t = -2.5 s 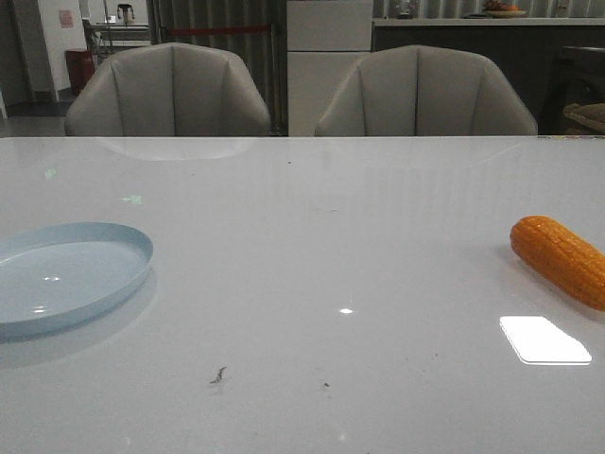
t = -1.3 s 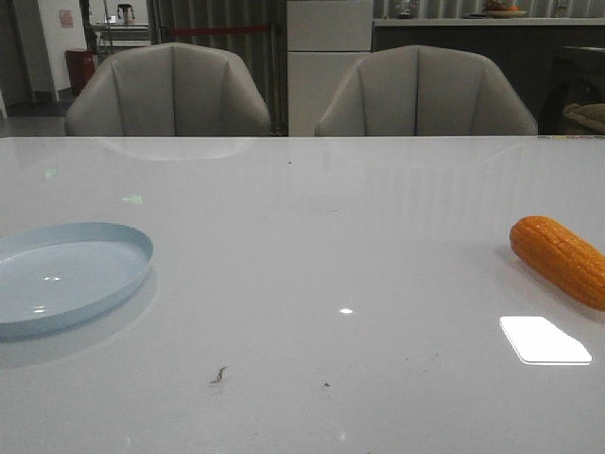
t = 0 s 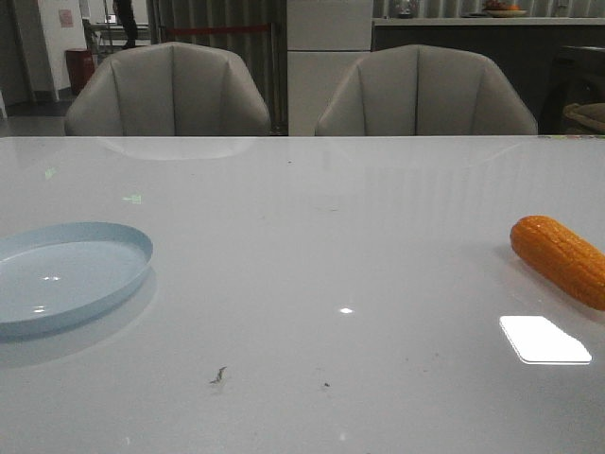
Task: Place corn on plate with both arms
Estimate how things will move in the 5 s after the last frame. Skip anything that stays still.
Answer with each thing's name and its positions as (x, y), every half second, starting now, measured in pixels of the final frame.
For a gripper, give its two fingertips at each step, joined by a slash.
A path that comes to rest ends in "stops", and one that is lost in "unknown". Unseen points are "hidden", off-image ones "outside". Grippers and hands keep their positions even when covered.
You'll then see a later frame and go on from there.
light blue plate: (47, 278) (47, 278) (47, 278) (47, 278) (47, 278) (47, 278) (47, 278) (52, 266) (136, 239) (236, 210) (306, 216)
robot's left gripper: outside outside outside outside outside outside outside outside outside (149, 133)/(159, 127) (218, 229)/(229, 223)

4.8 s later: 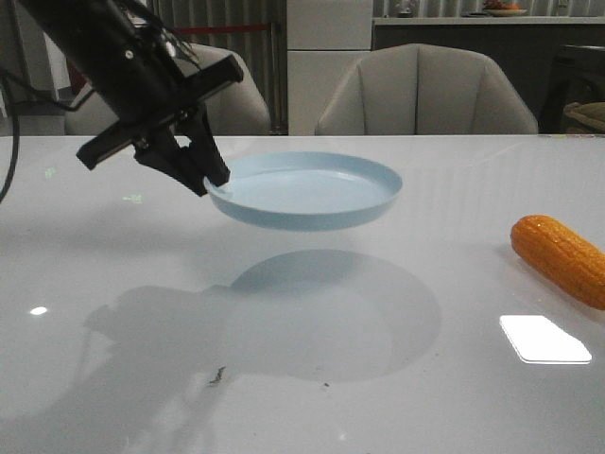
light blue plate: (303, 190) (309, 261) stops
orange corn cob: (566, 264) (566, 264) (566, 264) (566, 264) (566, 264) (569, 263) (577, 261) (536, 192) (381, 118) (322, 224) (315, 249)
robot's left gripper: (211, 193)/(221, 187) (208, 262)/(243, 250) (179, 126)/(212, 115) outside outside outside stops
robot's right gripper: outside outside outside outside (591, 104)/outside (556, 235)/outside (554, 268)/outside (541, 236)/(589, 236) (349, 116)/(385, 110) (286, 250)/(322, 236) (283, 246)/(322, 231)

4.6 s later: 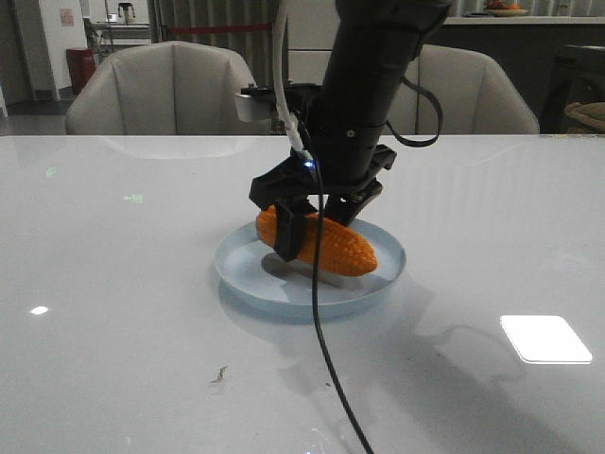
robot's right gripper: (285, 257)/(322, 242) (284, 226)/(323, 211) outside outside outside outside outside outside outside outside outside

